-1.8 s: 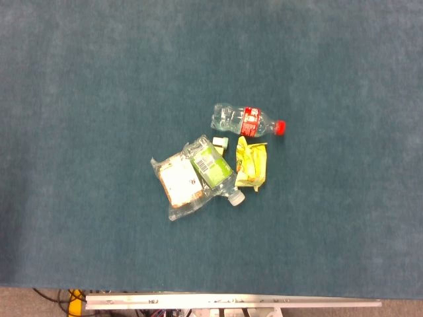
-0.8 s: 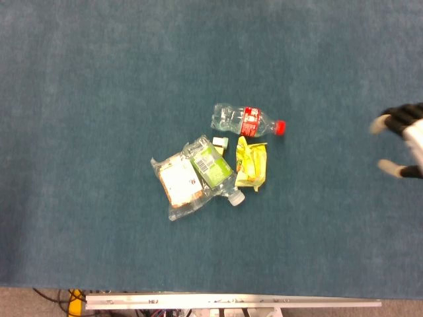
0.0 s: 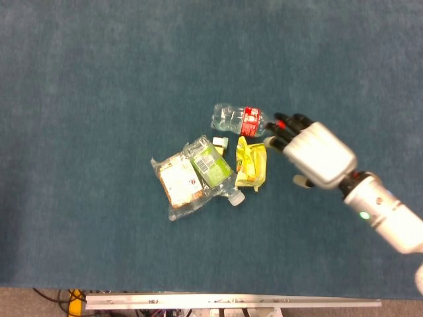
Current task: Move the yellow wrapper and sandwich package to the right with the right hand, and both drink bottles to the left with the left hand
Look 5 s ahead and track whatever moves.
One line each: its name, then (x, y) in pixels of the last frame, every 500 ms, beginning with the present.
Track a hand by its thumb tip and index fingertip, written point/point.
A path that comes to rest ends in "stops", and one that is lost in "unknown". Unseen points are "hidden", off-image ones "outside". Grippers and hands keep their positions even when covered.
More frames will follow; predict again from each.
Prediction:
yellow snack wrapper: (251, 164) (251, 164) (254, 165) (260, 163) (298, 139) (304, 135) stops
right robot hand: (296, 179)/(267, 144) (268, 178)/(237, 147) (265, 179)/(239, 151) (266, 178)/(244, 151) (306, 157)/(285, 125) (326, 150)/(296, 103) (323, 151)/(291, 96) (303, 165)/(261, 117) (275, 178)/(227, 146) (267, 172)/(220, 136) (259, 153)/(219, 105)

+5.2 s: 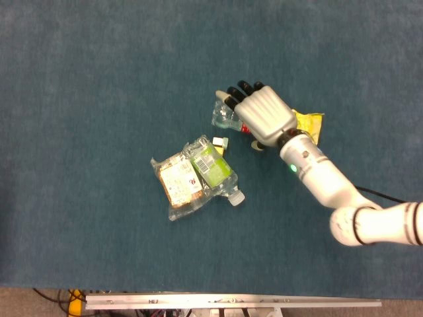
red-label cola bottle: (247, 118) (247, 118) (253, 123) (229, 114) (206, 118) stops
left robot hand: outside outside outside outside outside outside (61, 197)/(60, 146) (100, 209)/(104, 156) (115, 218)/(131, 162) (138, 221)/(153, 162) (159, 217)/(171, 156)
right robot hand: (253, 145)/(218, 93) (250, 139)/(219, 89) (245, 139)/(223, 101) (221, 128)/(202, 89) (207, 131)/(180, 80) (225, 120)/(196, 63) (286, 122)/(259, 58) (318, 127)/(294, 59) (333, 132)/(311, 65) (343, 134)/(323, 67) (353, 135)/(336, 67)

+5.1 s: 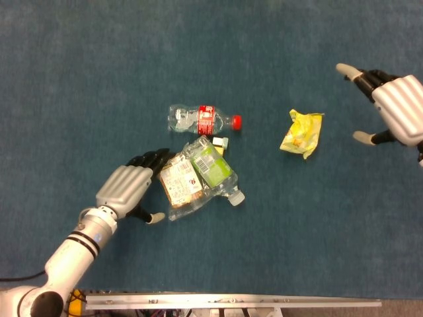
red-label cola bottle: (203, 120) (203, 120) (204, 113) (204, 113) (204, 113) (204, 110) (204, 110) (204, 114) stops
clear sandwich package: (182, 183) (184, 182) (176, 162) (174, 162) (174, 161) (172, 157) (159, 151) (160, 133) (208, 148) (234, 160) (246, 168)
green-label water bottle: (213, 169) (215, 169) (216, 168) (214, 169) (214, 169) (213, 169) (210, 170) (196, 178) stops
left robot hand: (163, 215)/(174, 155) (173, 207)/(181, 147) (161, 184)/(162, 123) (157, 200)/(165, 139) (167, 189)/(175, 130) (165, 180)/(169, 133) (152, 174)/(153, 127) (151, 157)/(153, 108) (194, 171)/(203, 120) (213, 178)/(224, 124) (198, 171)/(207, 106)
right robot hand: (356, 135)/(338, 67) (359, 135)/(343, 66) (356, 135)/(340, 65) (358, 137)/(342, 67) (361, 139)/(346, 69) (358, 139)/(344, 69) (356, 137)/(342, 67) (352, 137)/(340, 66) (353, 132)/(344, 60) (355, 131)/(347, 59) (350, 135)/(339, 64)

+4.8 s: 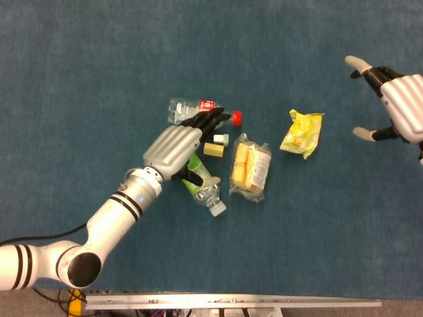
clear sandwich package: (251, 168) (240, 169) (240, 169) (240, 169) (240, 169) (239, 167) (242, 161) (284, 118) (314, 107) (320, 106) (322, 106)
left robot hand: (218, 180)/(229, 116) (168, 157)/(173, 92) (104, 156)/(101, 90) (73, 159)/(62, 92) (65, 168)/(54, 102) (69, 174)/(57, 107) (68, 174)/(56, 107) (66, 173)/(55, 106) (67, 174)/(59, 107) (84, 179)/(87, 112) (109, 194)/(128, 135)
right robot hand: (356, 131)/(348, 59) (342, 140)/(327, 71) (309, 168)/(271, 113) (274, 187)/(223, 146) (259, 195)/(212, 158) (251, 192)/(214, 155) (258, 184)/(226, 147) (301, 142)/(276, 99) (326, 130)/(305, 78) (323, 124)/(302, 62) (324, 127)/(305, 59)

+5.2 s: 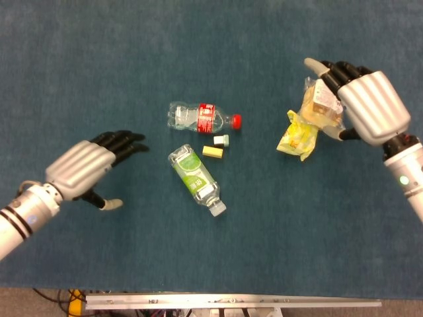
green-label water bottle: (196, 178) (196, 178) (196, 178) (196, 178) (196, 178) (194, 182) (186, 188) (171, 190) (133, 179) (101, 174) (98, 174)
left robot hand: (121, 202)/(147, 149) (129, 207)/(163, 167) (150, 201)/(188, 164) (166, 199)/(205, 163) (171, 201)/(210, 167) (174, 202)/(210, 172) (175, 203)/(204, 177) (164, 201)/(188, 175) (126, 192)/(147, 163) (94, 188)/(112, 157) (88, 182)/(123, 129)
right robot hand: (326, 129)/(307, 61) (332, 132)/(316, 65) (340, 127)/(327, 59) (349, 127)/(337, 58) (357, 125)/(348, 56) (360, 125)/(353, 55) (361, 125)/(354, 54) (358, 124)/(354, 54) (354, 125)/(348, 55) (349, 127)/(342, 57) (354, 126)/(348, 55)

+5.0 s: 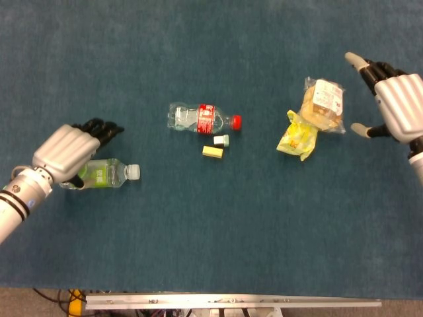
red-label cola bottle: (203, 118) (203, 118) (203, 118) (203, 118) (203, 118) (203, 118) (187, 121) (158, 125) (118, 133) (104, 136) (104, 137)
left robot hand: (88, 182)/(123, 129) (129, 162)/(149, 106) (166, 152)/(184, 96) (186, 149)/(208, 94) (192, 141)/(211, 96) (193, 134)/(204, 98) (176, 136)/(186, 102) (147, 140)/(156, 106) (107, 150)/(118, 111) (98, 150)/(114, 100) (104, 135)/(117, 79)
right robot hand: (354, 126)/(348, 55) (356, 125)/(351, 55) (361, 124)/(358, 51) (364, 120)/(363, 48) (370, 120)/(369, 46) (373, 120)/(373, 47) (373, 120)/(374, 47) (370, 121)/(371, 48) (368, 124)/(367, 50) (363, 127)/(360, 55) (342, 146)/(328, 76)

